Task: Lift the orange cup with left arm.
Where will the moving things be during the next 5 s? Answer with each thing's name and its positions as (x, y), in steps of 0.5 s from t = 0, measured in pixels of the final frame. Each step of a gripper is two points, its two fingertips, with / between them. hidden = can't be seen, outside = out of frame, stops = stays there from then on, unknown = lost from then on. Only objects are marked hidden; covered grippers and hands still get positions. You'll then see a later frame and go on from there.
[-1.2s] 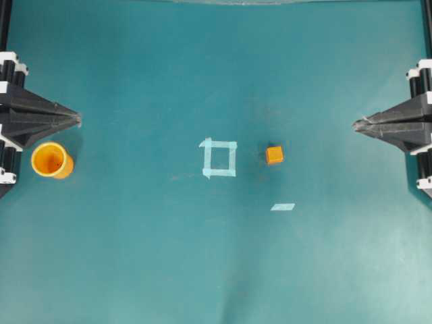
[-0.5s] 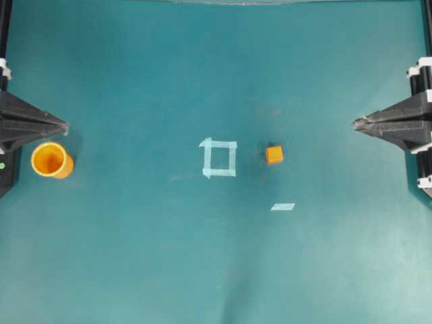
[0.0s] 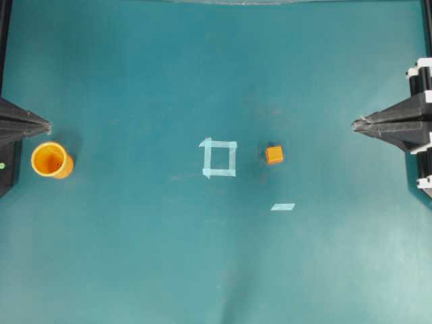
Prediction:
robot's left gripper: (51, 123)/(50, 129) (42, 124)/(42, 130) (44, 128)/(43, 134) (46, 118)/(42, 155) (38, 110)/(39, 150) (43, 115)/(48, 154) (46, 125)/(56, 161) (47, 139)/(58, 173) (51, 149)/(63, 183) (58, 159)/(70, 193) (61, 164)/(72, 191)
robot's right gripper: (356, 138)/(355, 120) (356, 138)/(354, 121) (356, 138)/(354, 121) (355, 139)/(353, 121) (354, 139)/(353, 122) (354, 140)/(352, 123) (353, 141)/(352, 123) (351, 141)/(349, 124) (350, 142)/(349, 125) (350, 142)/(348, 125) (347, 143)/(345, 126)

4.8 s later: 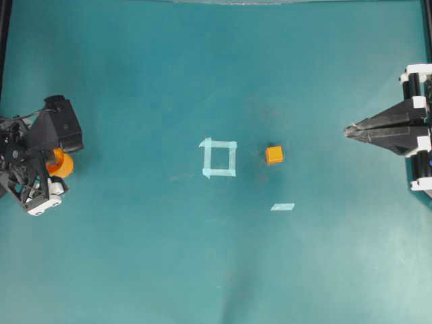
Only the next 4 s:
orange cup: (52, 160) (53, 161) (48, 160) (49, 162) (43, 158) (38, 154) (30, 146) (24, 140) (22, 139)
robot's left gripper: (60, 160)/(72, 194) (62, 170)/(68, 184) (50, 169)/(56, 180) (52, 170)/(56, 177) (43, 164)/(47, 171) (39, 159)/(42, 168) (28, 150)/(32, 160) (23, 143)/(26, 153) (21, 142)/(24, 152)

